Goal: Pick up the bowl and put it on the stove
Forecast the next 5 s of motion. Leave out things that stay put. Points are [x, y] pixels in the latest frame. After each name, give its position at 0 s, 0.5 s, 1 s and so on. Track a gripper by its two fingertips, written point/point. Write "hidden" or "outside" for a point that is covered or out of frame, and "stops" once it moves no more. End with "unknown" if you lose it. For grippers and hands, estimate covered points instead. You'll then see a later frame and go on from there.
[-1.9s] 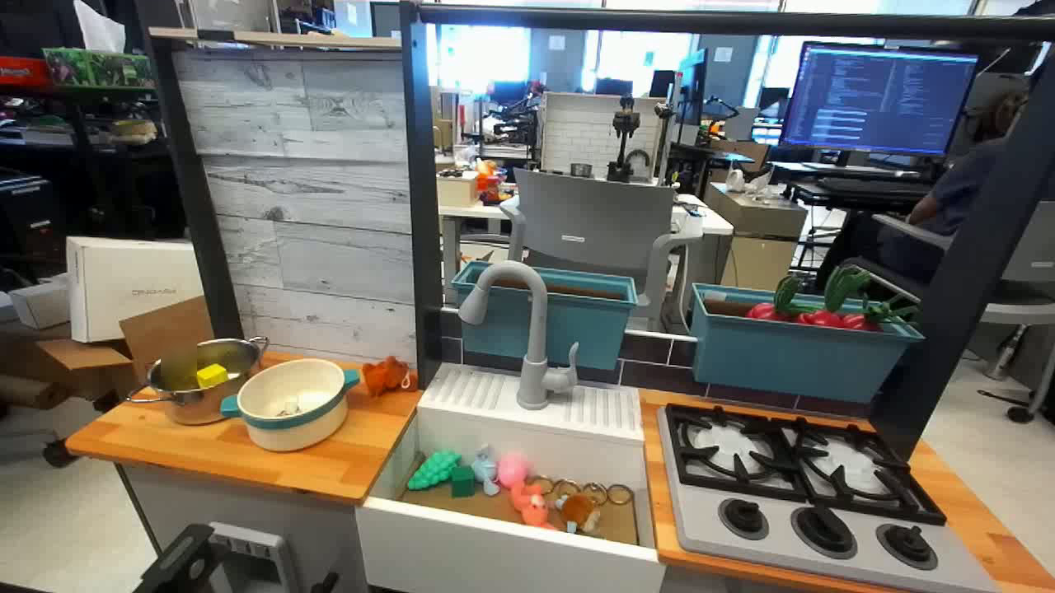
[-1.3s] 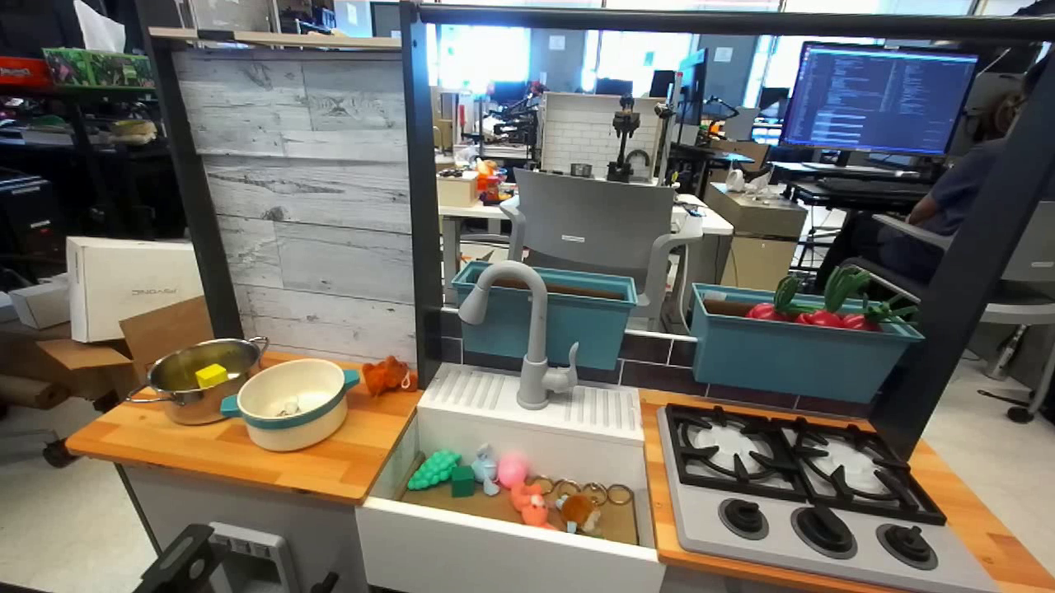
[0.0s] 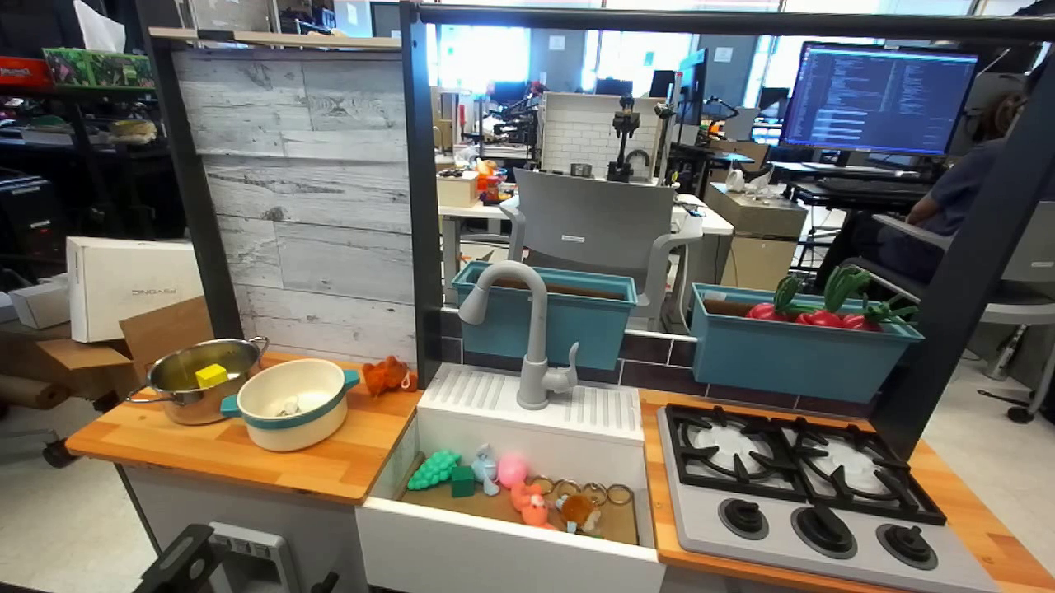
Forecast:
cream bowl with teal band: [292, 404] [292, 404] [292, 404] [292, 404] [292, 404] [293, 403] [315, 393] [363, 379] [419, 382] [533, 378] [597, 395]
orange plush toy: [387, 376] [387, 376] [387, 376] [387, 376] [387, 376] [388, 375] [391, 374] hidden [404, 361] stops
gripper: outside outside [214, 287]/[115, 257] [310, 355]/[247, 329] [361, 396]/[315, 372] [371, 420]/[330, 401] [367, 428]/[351, 420] [402, 402]/[398, 401] [461, 409]/[459, 408] [573, 408]/[571, 406] [640, 438]/[638, 436]

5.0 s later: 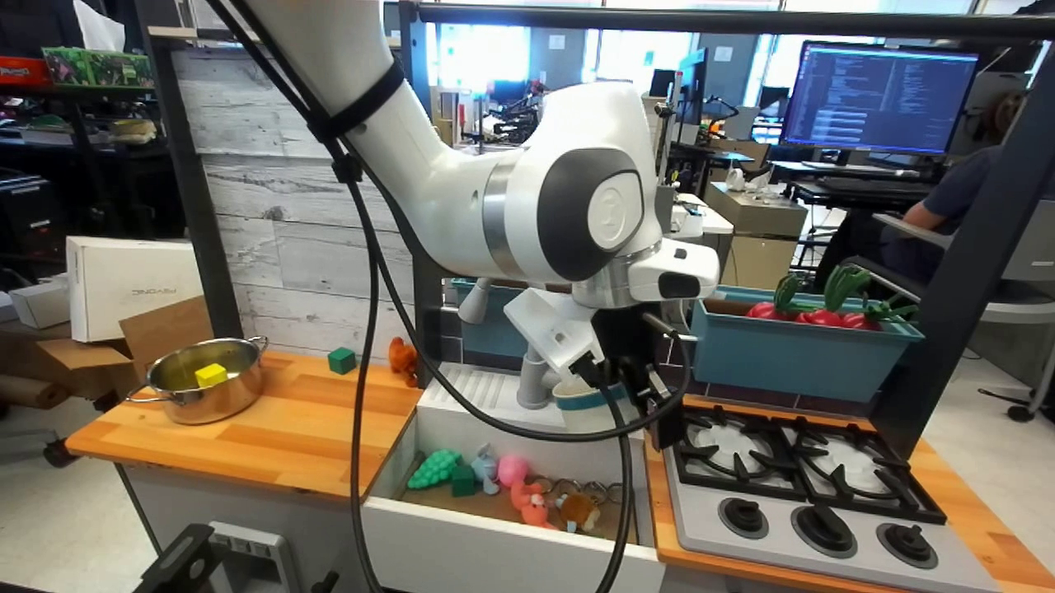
cream bowl with teal band: [597, 395] [665, 396] [714, 391] [733, 388] [752, 410] [758, 430] [757, 437] stops
spotted plush toy: hidden hidden hidden [718, 385] [736, 403] hidden hidden hidden hidden [742, 428] [742, 428]
gripper: [640, 438]/[638, 436] [689, 488]/[687, 485] [755, 415]/[754, 412] [730, 440]/[730, 437] [738, 458]/[738, 455] [752, 467]/[754, 457] [746, 467]/[750, 449] [746, 467]/[750, 449] [745, 474]/[751, 444] [745, 479]/[756, 424] [739, 467]/[742, 410]

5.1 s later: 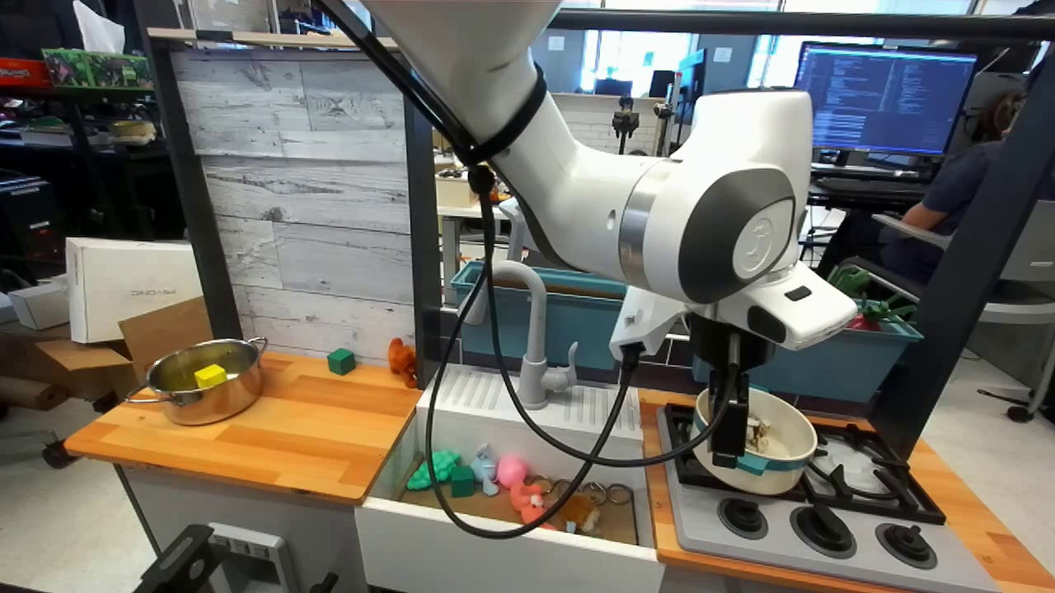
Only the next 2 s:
gripper: [726, 464]/[724, 407] [711, 461]/[706, 403] [697, 455]/[686, 398] [653, 411]/[632, 355] [648, 412]/[626, 355]

